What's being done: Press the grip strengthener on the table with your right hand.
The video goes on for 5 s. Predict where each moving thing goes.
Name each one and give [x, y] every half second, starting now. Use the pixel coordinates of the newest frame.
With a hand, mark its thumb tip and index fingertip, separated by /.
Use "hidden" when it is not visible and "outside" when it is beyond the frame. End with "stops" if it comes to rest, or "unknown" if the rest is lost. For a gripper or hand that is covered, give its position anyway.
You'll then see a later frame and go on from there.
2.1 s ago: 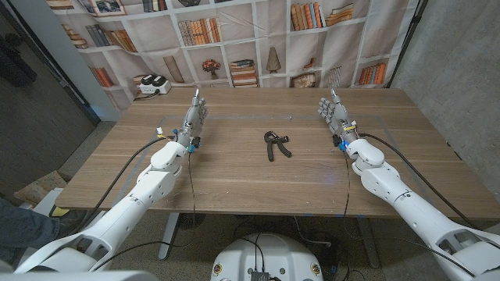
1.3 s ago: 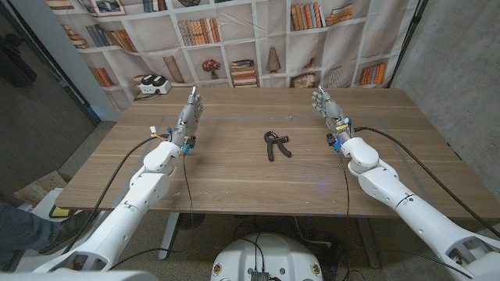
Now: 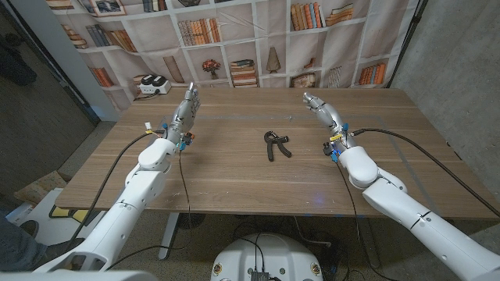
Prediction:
left robot hand: [192, 83]/[196, 90] [194, 81]/[197, 88] [194, 84]/[197, 89] [191, 87]/[195, 92] [187, 89]/[191, 94] [184, 91]/[191, 96] [183, 91]/[190, 96] [180, 90]/[188, 95] [178, 89]/[185, 95] stops
right robot hand: [305, 93]/[304, 95] [300, 96]/[302, 95] [293, 101]/[299, 98] [285, 107]/[295, 101] [279, 113]/[293, 105] [272, 121]/[291, 109] [267, 130]/[288, 116] [263, 135]/[285, 121] [259, 140]/[282, 126] [256, 144]/[280, 130] [256, 147]/[282, 133]

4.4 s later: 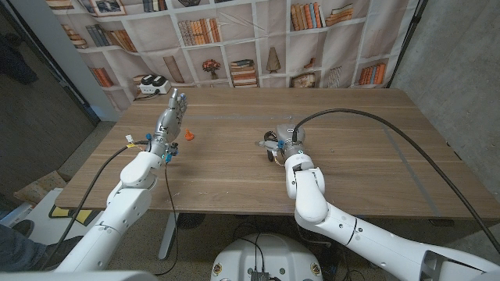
right robot hand: [255, 144]/[280, 130] [256, 147]/[282, 132] [257, 149]/[284, 135] [260, 153]/[285, 139] [264, 156]/[286, 142] [265, 156]/[286, 144] [267, 154]/[287, 143] [270, 152]/[287, 139] stops

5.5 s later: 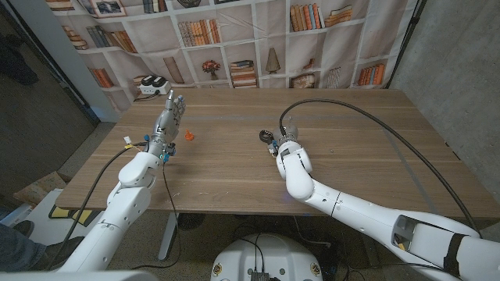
black grip strengthener: [277, 143] [277, 142] [279, 143] [280, 142] [280, 135] [280, 125] [281, 113] [282, 107] stops
left robot hand: [172, 91]/[181, 96] [173, 88]/[182, 95] [173, 87]/[183, 94] [173, 86]/[183, 93] [173, 86]/[182, 93] [172, 86]/[181, 92] [172, 85]/[180, 91] [170, 83]/[179, 90] stops
right robot hand: [269, 149]/[287, 137] [269, 148]/[287, 136] [272, 148]/[288, 136] [274, 146]/[289, 135] [274, 140]/[289, 128] [274, 131]/[288, 118] [275, 120]/[289, 105] [275, 114]/[290, 99] stops

